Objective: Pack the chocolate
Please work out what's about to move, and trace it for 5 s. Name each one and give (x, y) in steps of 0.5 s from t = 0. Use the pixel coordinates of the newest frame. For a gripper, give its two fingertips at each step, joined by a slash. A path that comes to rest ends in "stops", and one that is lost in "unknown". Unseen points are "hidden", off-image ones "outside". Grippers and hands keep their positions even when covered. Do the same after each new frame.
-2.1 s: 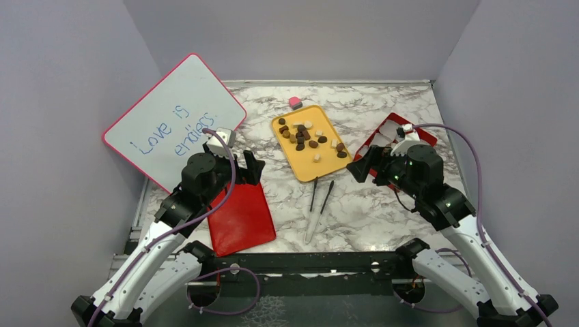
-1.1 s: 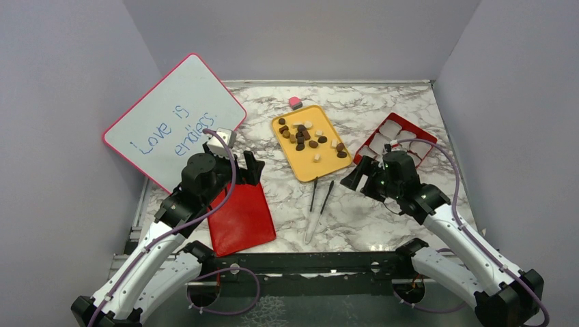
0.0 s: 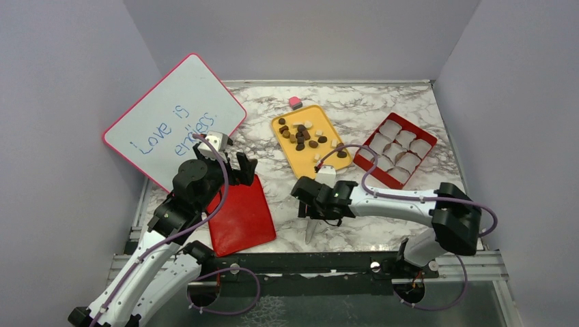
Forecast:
metal tongs with black tips: (318, 208) (320, 208) (323, 209) (326, 212) (325, 213) (325, 213) (328, 212) (321, 210) (304, 205) (302, 199) (306, 195)
robot's left gripper: (228, 153)/(256, 159) (228, 154)/(256, 160) (228, 154)/(256, 160) (228, 154)/(256, 160) (228, 154)/(256, 161) (228, 155)/(256, 161) (229, 156)/(256, 162) (245, 157)/(270, 160) (269, 160)/(290, 165) (264, 172)/(285, 175) (259, 171)/(280, 174)
robot's right gripper: (302, 211)/(320, 213) (312, 217)/(330, 218) (329, 226)/(344, 224) (322, 224)/(337, 218) (324, 225)/(337, 224) (324, 224)/(335, 224) (326, 223)/(334, 222) (318, 213)/(324, 210) (303, 214)/(309, 210) (299, 202)/(305, 198) (304, 203)/(312, 198)

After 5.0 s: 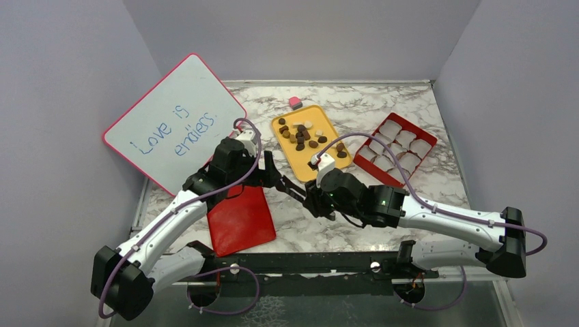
metal tongs with black tips: (306, 196) (315, 184) (329, 173) (329, 168) (328, 170) (331, 166) (340, 153) (379, 140) (407, 137) (411, 144) (412, 147)
robot's left gripper: (259, 172)/(281, 175) (237, 156)/(263, 162) (234, 159)/(261, 166) (234, 160)/(261, 166) (234, 160)/(261, 166) (234, 159)/(261, 166) (234, 160)/(261, 166) (234, 165)/(260, 172) stops
robot's right gripper: (304, 203)/(311, 198) (316, 184)/(326, 179) (327, 170)/(337, 167) (325, 168)/(334, 165) (324, 172)/(330, 169) (326, 170)/(331, 168) (334, 152)/(339, 151) (380, 136)/(386, 136) (410, 146)/(415, 148) (414, 152)/(418, 154) (412, 153)/(419, 155)

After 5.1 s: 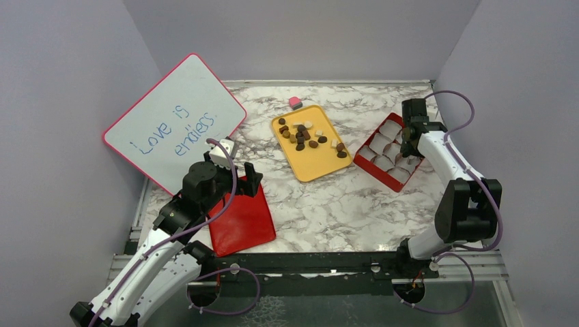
metal tongs with black tips: (412, 147) (410, 143) (409, 137) (390, 135) (354, 147) (352, 156) (350, 159) (347, 162) (341, 166) stops
robot's right gripper: (412, 153)/(420, 155) (413, 148)/(421, 151) (408, 139)/(416, 142) (387, 136)/(395, 138) (348, 152)/(356, 151) (350, 161)/(358, 159) (349, 164)/(357, 163) (343, 165)/(352, 164) (339, 171)/(348, 169) (337, 170)/(344, 168) (337, 169)/(343, 167)

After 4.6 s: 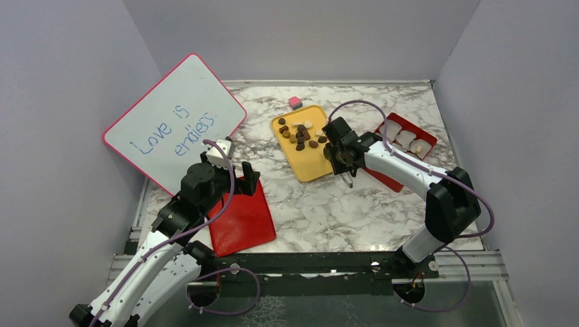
metal tongs with black tips: (339, 167) (339, 163) (345, 155) (364, 144) (388, 141) (401, 144) (401, 145) (400, 146) (398, 137) (382, 137) (359, 149)
robot's right gripper: (337, 170)/(344, 168) (337, 168)/(343, 167) (338, 159)/(345, 157) (358, 145)/(365, 145) (392, 140)/(398, 141) (401, 149)/(407, 150) (399, 149)/(405, 151) (399, 150)/(407, 152) (397, 141)/(405, 143) (383, 137)/(391, 139) (348, 154)/(356, 154)

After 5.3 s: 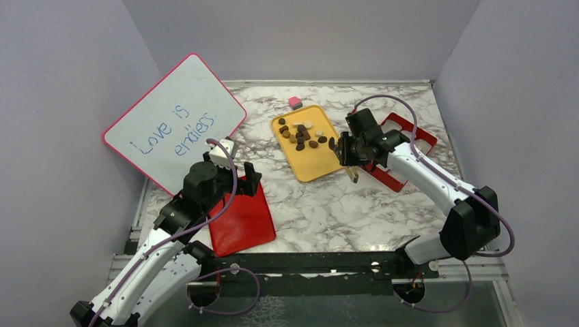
metal tongs with black tips: (344, 160) (345, 162) (343, 163) (344, 163) (344, 162) (347, 156) (358, 143) (390, 140) stops
robot's right gripper: (342, 162)/(350, 162) (343, 167)/(352, 166) (341, 166)/(350, 166) (342, 166)/(348, 165) (343, 165)/(348, 165) (345, 158)/(350, 157) (362, 143)/(367, 143) (394, 141)/(399, 142) (390, 145)/(395, 146) stops

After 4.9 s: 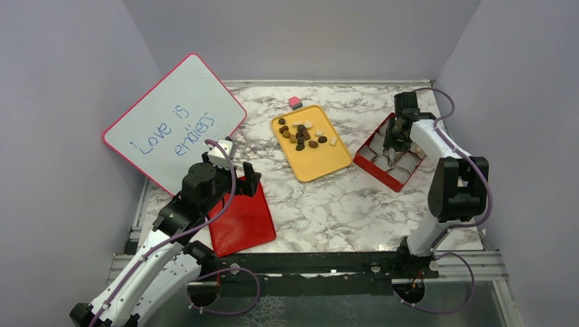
metal tongs with black tips: (391, 145) (393, 140) (387, 137) (362, 145) (349, 155) (344, 154) (340, 154) (338, 156) (338, 156) (338, 156) (343, 150)
robot's right gripper: (388, 148)/(396, 150) (391, 143)/(399, 145) (387, 136)/(395, 138) (353, 152)/(360, 151) (347, 158)/(355, 157) (342, 158)/(350, 157) (338, 159)/(346, 157) (336, 160)/(343, 158) (336, 159)/(343, 157) (337, 159)/(343, 157) (340, 152)/(345, 151)

